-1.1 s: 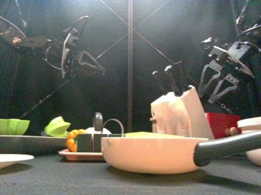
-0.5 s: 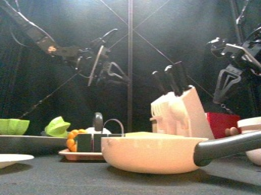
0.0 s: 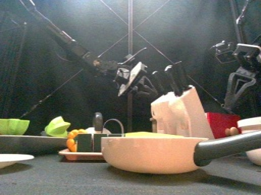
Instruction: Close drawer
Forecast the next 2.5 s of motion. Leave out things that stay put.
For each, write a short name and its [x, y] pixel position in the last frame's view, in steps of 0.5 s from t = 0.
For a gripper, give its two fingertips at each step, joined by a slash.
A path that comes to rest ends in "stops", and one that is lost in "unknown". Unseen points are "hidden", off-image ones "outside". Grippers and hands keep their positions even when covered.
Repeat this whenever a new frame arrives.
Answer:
red drawer with wooden knob: [221, 127] [221, 127] [221, 127] [213, 127] [204, 128] hidden
left gripper: [157, 93]/[154, 96] [168, 107]/[164, 110] [169, 111]/[165, 112] stops
right gripper: [224, 108]/[227, 110] [234, 119]/[238, 120] [223, 120]/[226, 122] [213, 120]/[215, 121] [208, 121]/[210, 123] [199, 123]/[202, 124]

